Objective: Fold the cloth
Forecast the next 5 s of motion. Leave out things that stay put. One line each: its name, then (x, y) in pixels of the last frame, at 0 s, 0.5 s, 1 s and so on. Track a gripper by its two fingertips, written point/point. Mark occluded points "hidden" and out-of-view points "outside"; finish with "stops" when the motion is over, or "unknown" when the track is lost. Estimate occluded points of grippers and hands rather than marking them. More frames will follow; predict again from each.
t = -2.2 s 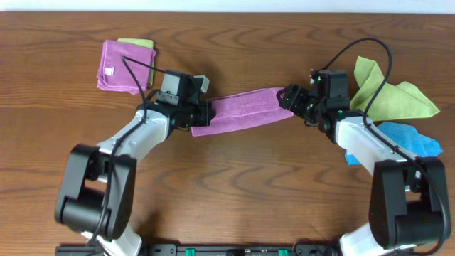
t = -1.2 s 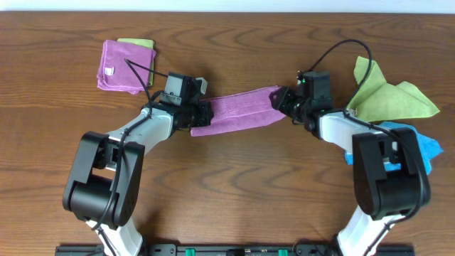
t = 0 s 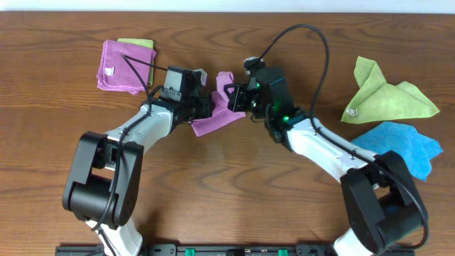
purple cloth: (218, 109) (212, 109) (206, 109) (207, 111) (207, 110) (205, 111) stops
robot's left gripper: (214, 105)/(214, 105) (180, 91)/(181, 91) (170, 92)/(171, 92) (162, 90)/(163, 90) (162, 90)/(162, 89) (162, 90)/(162, 89) (161, 90)/(162, 89) (161, 89)/(161, 89) (150, 85)/(167, 80) (147, 91)/(176, 82) (165, 116)/(189, 102)
robot's right gripper: (224, 88)/(224, 88) (216, 94)/(216, 94) (195, 102)/(201, 102) (181, 109)/(192, 106) (200, 96)/(201, 96) (202, 111)/(202, 111) (191, 120)/(191, 120) (184, 125)/(185, 124) (179, 107)/(204, 99) (229, 101)/(259, 95) (283, 139)/(320, 133)

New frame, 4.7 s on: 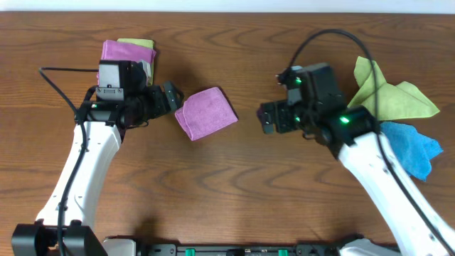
purple cloth: (205, 114) (205, 114) (207, 109) (209, 105) (211, 101) (177, 79) (142, 57) (130, 52) (132, 55) stops
robot's left gripper: (155, 106)/(183, 95) (171, 122)/(193, 108) (180, 139)/(196, 122) (190, 139)/(207, 121) (202, 112)/(203, 111) (164, 29)/(165, 29) (126, 24)/(127, 24) (129, 41)/(130, 41) (132, 60)/(132, 60) (123, 72)/(141, 60) (111, 57)/(136, 42)
robot's right gripper: (260, 114)/(294, 107) (290, 161)/(326, 157) (296, 170)/(330, 173) stops

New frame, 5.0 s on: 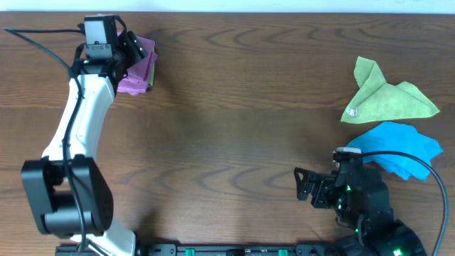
robot's left gripper: (111, 57)/(136, 42) (119, 44)/(120, 44) (129, 67)/(130, 66) (121, 62)/(125, 60) (92, 79)/(128, 66) (78, 132)/(120, 118) (55, 190)/(103, 172) (72, 184)/(115, 169) (91, 186)/(129, 176) (102, 187)/(139, 183) (106, 188)/(143, 187)

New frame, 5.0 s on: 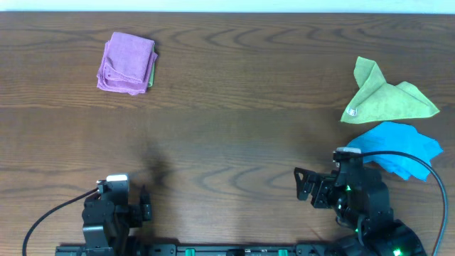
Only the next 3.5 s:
robot's right gripper: (296, 170)/(330, 173) (296, 170)/(330, 173) (297, 174)/(331, 177) (316, 171)/(353, 173) (314, 178)/(349, 178) stops

